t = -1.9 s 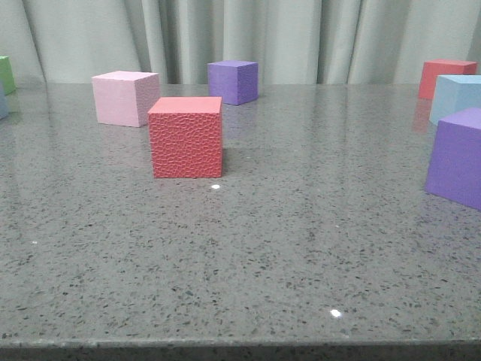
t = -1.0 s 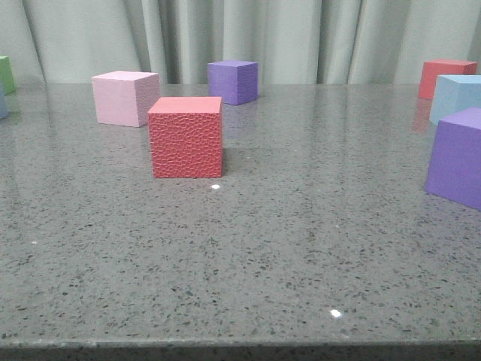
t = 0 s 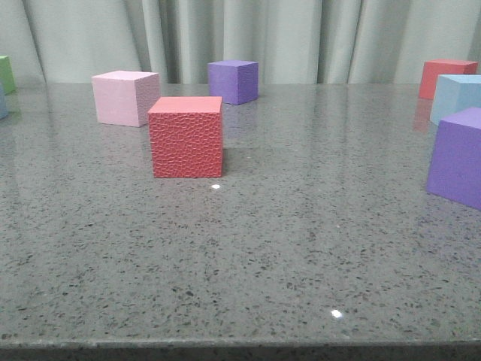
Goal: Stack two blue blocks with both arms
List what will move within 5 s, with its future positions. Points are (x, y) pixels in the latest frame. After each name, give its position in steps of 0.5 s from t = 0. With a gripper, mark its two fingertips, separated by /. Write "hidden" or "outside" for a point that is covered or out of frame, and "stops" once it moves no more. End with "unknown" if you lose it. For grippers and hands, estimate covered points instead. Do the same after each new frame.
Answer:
robot's right gripper: outside outside outside outside outside outside (468, 34)/outside (444, 70)/outside (434, 81)/outside (438, 82)/outside (439, 82)/outside

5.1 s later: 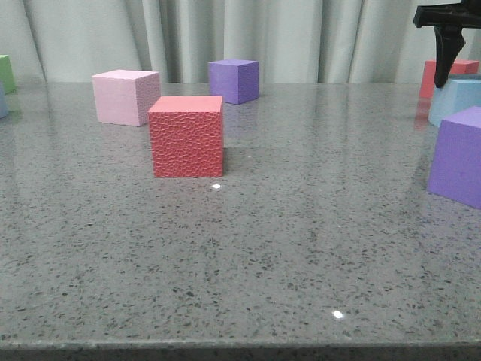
light blue block: (461, 102) (441, 76) (347, 57) (253, 38) (236, 63) (225, 73) (220, 88) (207, 102) stops
robot's right gripper: (439, 82)/outside (418, 47)/(461, 55) (304, 21)/(343, 33) (233, 5)/(273, 23) (218, 31)/(256, 49) (206, 47)/(243, 64) (208, 65)/(243, 80) (195, 64)/(236, 83) (190, 50)/(234, 70) outside outside

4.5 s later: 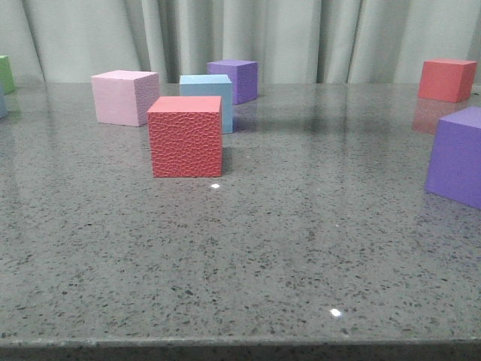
light blue block: (0, 99) (0, 99) (0, 99) (0, 99) (0, 99) (0, 99) (0, 99) (1, 96) (4, 68) (66, 8) (163, 11)

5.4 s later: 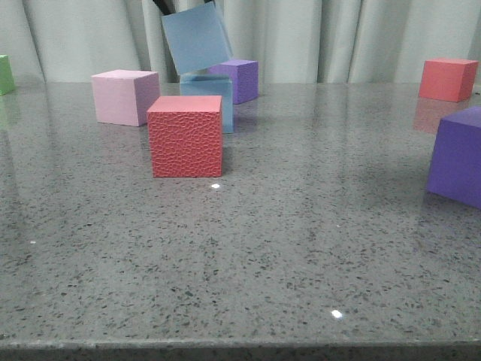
light blue block: (197, 38) (191, 37) (191, 39) (193, 44) (197, 50) (202, 53) stops
robot's left gripper: outside outside outside (167, 5)/outside (164, 15)/outside outside outside outside outside outside outside

